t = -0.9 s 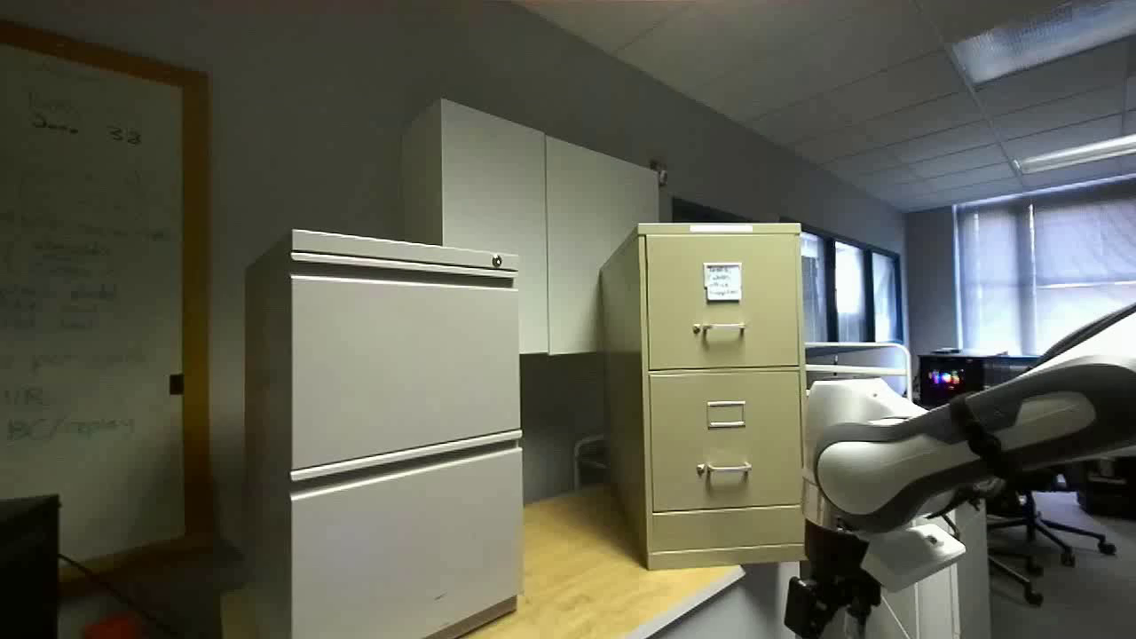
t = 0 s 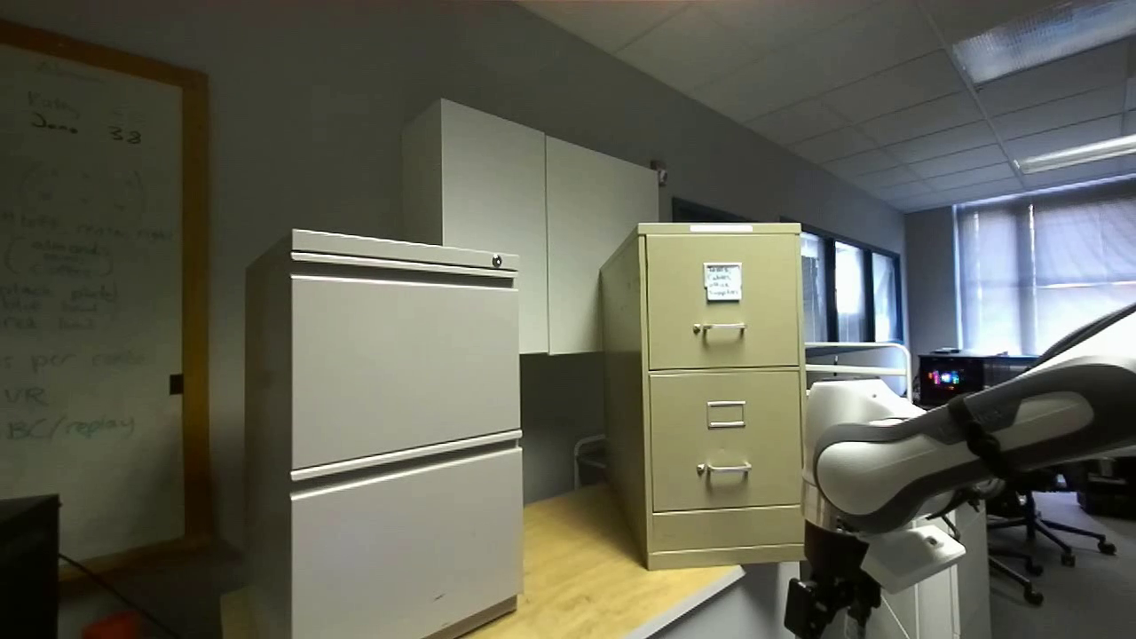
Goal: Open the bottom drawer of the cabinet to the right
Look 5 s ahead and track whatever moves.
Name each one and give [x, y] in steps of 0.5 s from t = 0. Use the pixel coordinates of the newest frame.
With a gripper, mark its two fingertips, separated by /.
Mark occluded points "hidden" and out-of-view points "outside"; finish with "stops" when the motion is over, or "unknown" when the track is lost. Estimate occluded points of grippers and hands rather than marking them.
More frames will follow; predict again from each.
gripper: outside [839, 612]/[794, 628] [798, 524]/[755, 530] [772, 491]/[730, 480] [762, 479]/[727, 453] [764, 476]/[737, 443] [757, 480]/[732, 447] [745, 501]/[721, 468] [734, 495]/[721, 477] [730, 480]/[727, 478] [730, 481]/[727, 479]

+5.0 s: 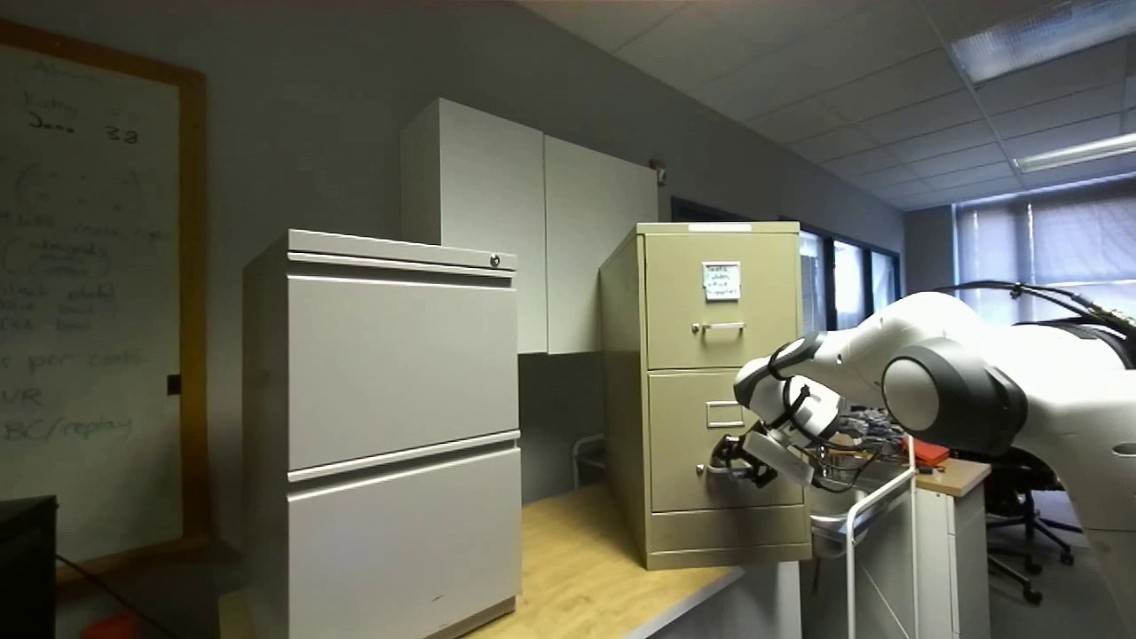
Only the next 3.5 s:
olive green file drawer: [726, 440] [732, 446] [744, 456] [760, 468] [775, 479] [784, 486] stops
gripper: [730, 481]/[727, 479] [737, 487]/[734, 485] [752, 500]/[749, 499] [773, 519]/[770, 517] [796, 541]/[792, 539] [828, 559]/[796, 549] [853, 558]/[799, 544] [845, 469]/[790, 460]

